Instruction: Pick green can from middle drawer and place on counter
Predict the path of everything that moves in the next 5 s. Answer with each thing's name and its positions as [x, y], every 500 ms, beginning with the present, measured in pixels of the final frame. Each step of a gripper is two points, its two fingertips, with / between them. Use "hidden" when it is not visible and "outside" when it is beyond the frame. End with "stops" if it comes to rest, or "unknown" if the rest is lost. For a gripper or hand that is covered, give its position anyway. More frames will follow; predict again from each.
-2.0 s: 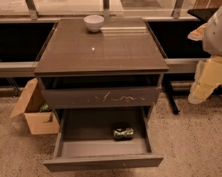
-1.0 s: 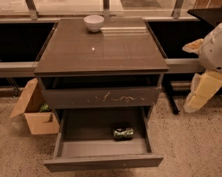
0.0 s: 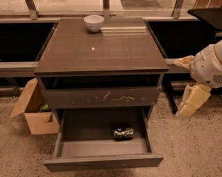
robot gripper: [174, 62]/[178, 117] [164, 76]/[172, 128] [154, 90]/[163, 139] [145, 99]/[153, 144] [140, 103]/[148, 146] [137, 105]/[145, 146] [135, 110]/[142, 147] [132, 112]/[139, 147] [129, 114]/[134, 147] [127, 114]/[131, 144] [126, 114]/[129, 144]

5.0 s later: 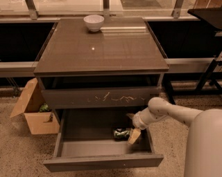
green can: [123, 133] [123, 133] [123, 133] [125, 132] [126, 131] [128, 130] [130, 127] [132, 119] [134, 112] [138, 104] [148, 91]
robot gripper: [126, 114]/[129, 144] [124, 118]/[127, 143] [121, 125]/[123, 138] [122, 125]/[124, 137] [123, 124]/[125, 137] [126, 123]/[128, 136] [128, 119]/[130, 134] [129, 110]/[132, 127] [131, 103]/[134, 120] [135, 94]/[138, 112] [144, 82]/[147, 101]

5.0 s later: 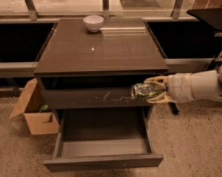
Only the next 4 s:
green can: [148, 91] [156, 70] [159, 64] [148, 51] [140, 44] [135, 40] [134, 41] [133, 43] [132, 47]
robot gripper: [144, 82]/[147, 101] [152, 60]/[153, 80] [155, 53]/[156, 74] [145, 42]/[148, 62] [138, 35]/[140, 54] [134, 32]/[135, 49] [132, 33]/[132, 49] [134, 31]/[133, 53] [138, 23]/[136, 62]

